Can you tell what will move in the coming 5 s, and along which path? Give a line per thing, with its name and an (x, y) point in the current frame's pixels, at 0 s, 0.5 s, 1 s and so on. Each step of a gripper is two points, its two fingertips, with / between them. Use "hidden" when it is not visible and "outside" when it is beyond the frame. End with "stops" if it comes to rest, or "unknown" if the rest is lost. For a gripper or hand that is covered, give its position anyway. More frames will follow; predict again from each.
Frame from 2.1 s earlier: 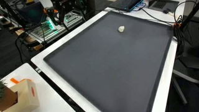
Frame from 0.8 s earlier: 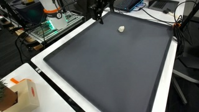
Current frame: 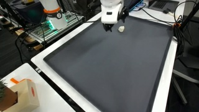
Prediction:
gripper: (111, 31)/(122, 22) (109, 33)/(121, 28) (110, 34)/(122, 31) (112, 35)/(124, 32) (114, 34)/(125, 32) (116, 32)/(127, 30) (121, 28)/(128, 26) (125, 24)/(129, 23) (130, 23)/(131, 22) (130, 23)/(131, 22) (130, 22)/(130, 21)

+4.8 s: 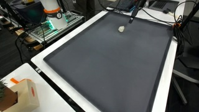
gripper: (130, 23)/(131, 22) (129, 21)/(128, 20) (128, 21)/(127, 20) (127, 22)/(125, 20) (125, 22)/(125, 19) (125, 20)/(127, 16) (124, 16)/(129, 11) (123, 9)/(128, 5) (121, 13)/(126, 9) (119, 25)/(124, 21) (118, 31)/(123, 27)

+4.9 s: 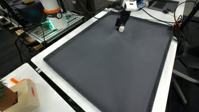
gripper: (118, 30)/(123, 26) (119, 31)/(122, 29) (121, 30)/(122, 30) (121, 30)/(122, 29) (120, 30)/(124, 27) (119, 30)/(125, 26) (122, 22)/(128, 18) (123, 19)/(131, 12) (115, 25)/(126, 18) (110, 29)/(120, 25) (107, 31)/(118, 29)

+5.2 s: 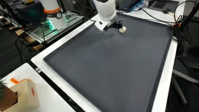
gripper: (107, 31)/(118, 30) (108, 30)/(119, 31) (110, 29)/(121, 30) (113, 29)/(123, 31) (116, 29)/(126, 31) (121, 28)/(130, 30) (125, 26)/(132, 27) (127, 24)/(131, 25) (128, 24)/(131, 24) (127, 23)/(130, 23) (126, 22)/(128, 21)

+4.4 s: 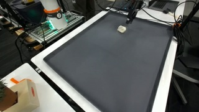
gripper: (127, 24)/(130, 23) (126, 22)/(129, 22) (126, 21)/(128, 19) (126, 21)/(127, 17) (130, 17)/(128, 11) (131, 13)/(125, 7) (131, 13)/(125, 6) (130, 23)/(123, 17) (127, 30)/(120, 23) (125, 31)/(120, 26) (123, 30)/(122, 28)

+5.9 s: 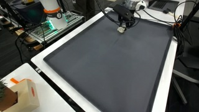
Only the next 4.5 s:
gripper: (125, 31)/(120, 27) (128, 30)/(120, 25) (132, 25)/(126, 17) (126, 27)/(125, 17) (121, 30)/(124, 19) (116, 32)/(123, 22) (114, 32)/(122, 23) (113, 31)/(122, 23) (114, 30)/(123, 24) (114, 32)/(125, 27)

